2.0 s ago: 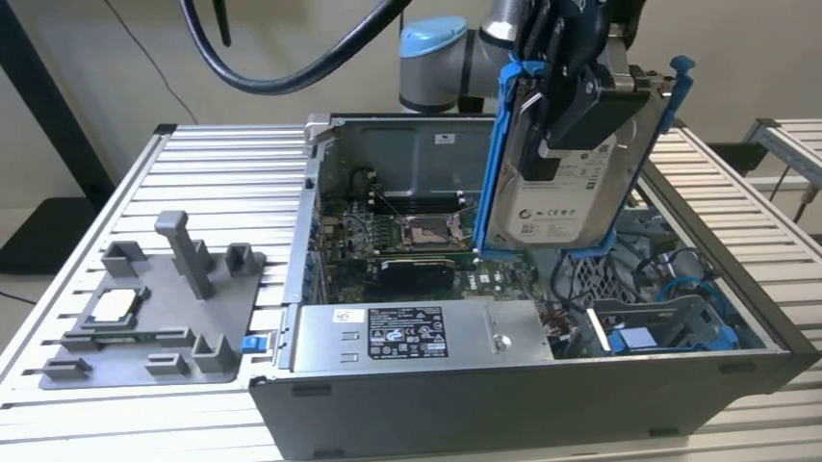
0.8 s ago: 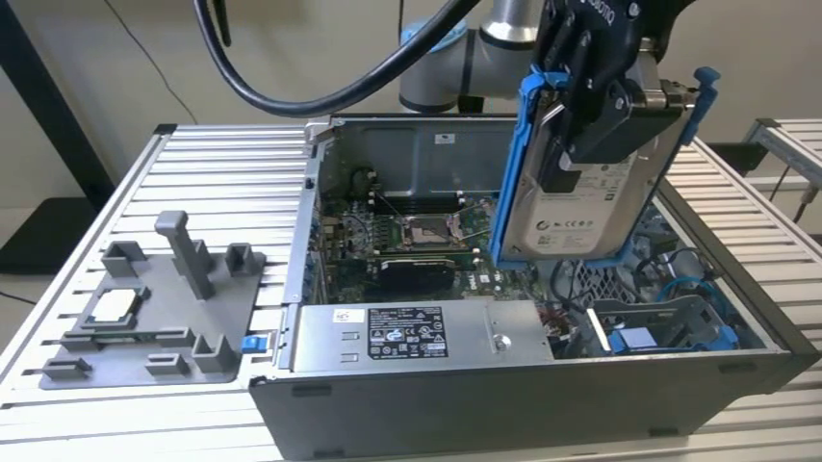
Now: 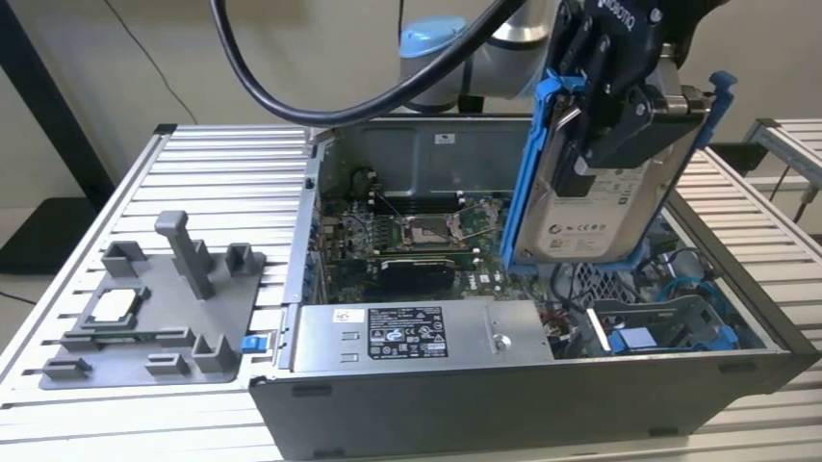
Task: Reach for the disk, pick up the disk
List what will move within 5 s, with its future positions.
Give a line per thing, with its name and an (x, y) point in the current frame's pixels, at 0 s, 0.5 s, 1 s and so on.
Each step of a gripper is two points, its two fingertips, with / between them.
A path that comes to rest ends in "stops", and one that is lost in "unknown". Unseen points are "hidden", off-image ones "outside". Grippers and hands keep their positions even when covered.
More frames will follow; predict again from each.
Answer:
hard disk in blue caddy: (604, 181) (612, 181) (620, 181) (628, 182) (636, 183) (645, 184) (648, 184) (651, 185) (654, 186) (660, 187) (669, 189)
gripper: (574, 206)/(574, 206) (579, 206)/(579, 206) (586, 206)/(586, 206) (594, 206)/(594, 206) (601, 206)/(601, 206) (607, 207)/(607, 207) (608, 207)/(608, 207) (609, 207)/(609, 207) (613, 208)/(613, 208) (620, 209)/(620, 209) (629, 211)/(629, 211)

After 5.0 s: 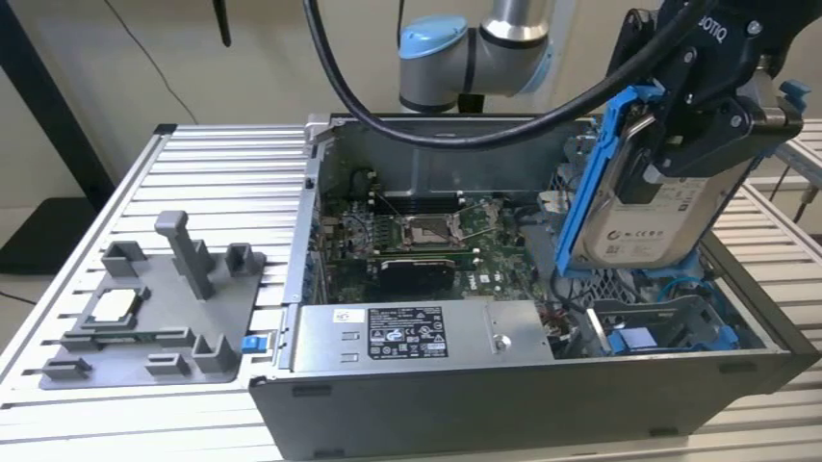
hard disk in blue caddy: (669, 189) (686, 196) (705, 205) (722, 215) (733, 221) (736, 224) (736, 225) (736, 225) (734, 227) (731, 232) (729, 235)
gripper: (629, 211)/(629, 211) (644, 217)/(644, 217) (659, 225)/(659, 225) (674, 234)/(674, 234) (683, 240)/(683, 240) (685, 243)/(685, 243) (684, 243)/(684, 243) (684, 243)/(684, 243) (682, 244)/(682, 244) (679, 249)/(679, 249) (676, 253)/(676, 253)

